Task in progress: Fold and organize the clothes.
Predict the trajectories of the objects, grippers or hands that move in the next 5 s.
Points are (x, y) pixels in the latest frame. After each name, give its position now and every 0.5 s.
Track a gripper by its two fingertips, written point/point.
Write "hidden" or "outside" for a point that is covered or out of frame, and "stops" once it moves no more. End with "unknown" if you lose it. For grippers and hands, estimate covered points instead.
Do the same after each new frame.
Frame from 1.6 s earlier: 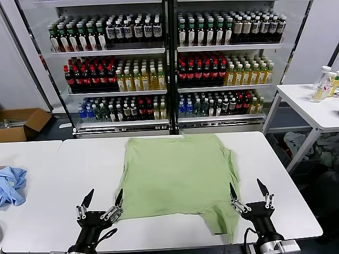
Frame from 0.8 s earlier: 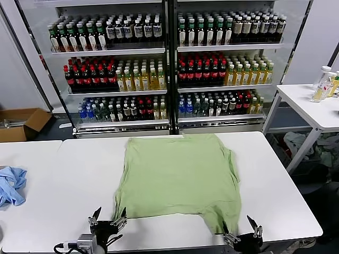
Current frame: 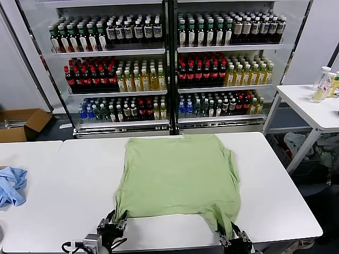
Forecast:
light green polo shirt: (180, 178) (179, 176) (179, 173) (179, 166) (178, 165) (178, 164) (178, 164) (178, 164) (178, 164) (178, 166) (179, 175)
robot's left gripper: (117, 215)/(124, 215) (120, 213)/(121, 213) (118, 198)/(119, 198) (120, 189)/(121, 189) (121, 179)/(122, 179) (123, 170)/(125, 170) (116, 169)/(127, 170) (115, 178)/(132, 179) (123, 182)/(128, 182) (124, 186)/(125, 186) (120, 199)/(122, 199)
robot's right gripper: (230, 227)/(223, 228) (231, 217)/(230, 217) (237, 195)/(235, 195) (232, 172)/(230, 172) (227, 163)/(225, 164) (226, 164)/(224, 165) (232, 166)/(219, 170) (244, 174)/(225, 178) (235, 180)/(227, 182) (233, 185)/(232, 186) (241, 197)/(239, 197)

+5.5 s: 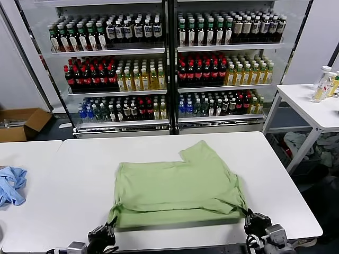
light green polo shirt: (179, 190) (177, 195) (176, 195) (176, 195) (176, 195) (176, 195) (176, 193) (176, 192) (176, 190) (177, 191) (177, 197)
robot's left gripper: (113, 218)/(115, 218) (101, 214)/(116, 215) (93, 194)/(114, 195) (96, 173)/(116, 174) (105, 163)/(123, 165) (110, 164)/(128, 165) (118, 166)/(125, 167) (122, 165)/(123, 165) (120, 160)/(121, 160) (119, 162)/(120, 162) (118, 173)/(119, 173)
robot's right gripper: (245, 207)/(242, 209) (253, 192)/(236, 198) (237, 170)/(218, 175) (222, 155)/(204, 159) (216, 145)/(199, 149) (215, 148)/(200, 151) (210, 152)/(204, 153) (206, 150)/(205, 151) (207, 143)/(206, 144) (220, 147)/(219, 148) (233, 166)/(232, 166)

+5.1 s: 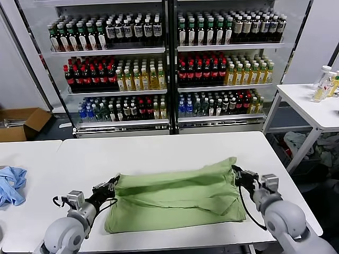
light green polo shirt: (177, 198) (177, 200) (177, 202) (177, 203) (175, 203) (162, 202) (125, 198) (139, 198) (149, 197) (155, 197) (155, 197)
robot's left gripper: (117, 177)/(118, 177) (114, 187)/(118, 187) (106, 188)/(123, 189) (109, 198)/(125, 198) (113, 201)/(118, 200) (101, 198)/(103, 198) (66, 181)/(67, 181) (100, 170)/(101, 169) (149, 174)/(150, 174) (165, 175)/(173, 174) (144, 174)/(161, 174)
robot's right gripper: (235, 170)/(234, 170) (239, 186)/(237, 186) (244, 189)/(233, 190) (252, 184)/(231, 188) (253, 182)/(231, 186) (255, 181)/(233, 184) (255, 181)/(233, 184) (257, 183)/(235, 186) (260, 184)/(238, 187) stops

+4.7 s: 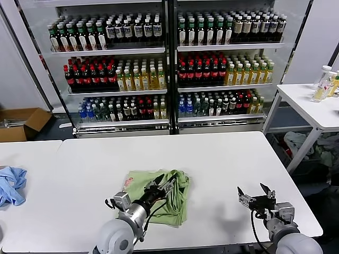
light green polo shirt: (155, 197) (155, 197) (155, 197) (155, 197) (153, 196) (119, 186) (70, 169) (92, 171) (120, 176) (139, 181) (141, 183)
robot's left gripper: (163, 175)/(176, 174) (128, 177)/(146, 176) (119, 187)/(137, 184) (128, 188)/(138, 184) (131, 182)/(132, 181) (104, 170)/(105, 169) (57, 143)/(58, 143) (111, 160)/(112, 160) (147, 167)/(151, 166) (149, 165)/(165, 165) (127, 160)/(147, 159)
robot's right gripper: (260, 184)/(238, 187) (260, 184)/(238, 187) (260, 184)/(238, 187) (261, 183)/(239, 186) (263, 184)/(240, 186) (261, 182)/(239, 184) (256, 181)/(233, 183) (254, 180)/(231, 183) (250, 177)/(228, 180) (236, 170)/(215, 173) (214, 168)/(194, 171)

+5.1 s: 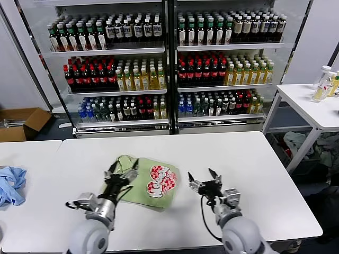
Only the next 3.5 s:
light green polo shirt: (141, 183) (141, 183) (141, 182) (150, 177) (161, 171) (169, 170) stops
robot's left gripper: (120, 161)/(139, 159) (89, 165)/(109, 161) (78, 168)/(99, 164) (77, 170)/(98, 165) (80, 172)/(101, 167) (82, 172)/(104, 168) (81, 173)/(104, 170) (79, 171)/(103, 170)
robot's right gripper: (209, 169)/(189, 172) (188, 174)/(169, 175) (175, 173)/(161, 173) (172, 170)/(169, 170) (184, 154)/(183, 154) (203, 146)/(196, 148) (231, 153)/(212, 157) (243, 159)/(221, 163)

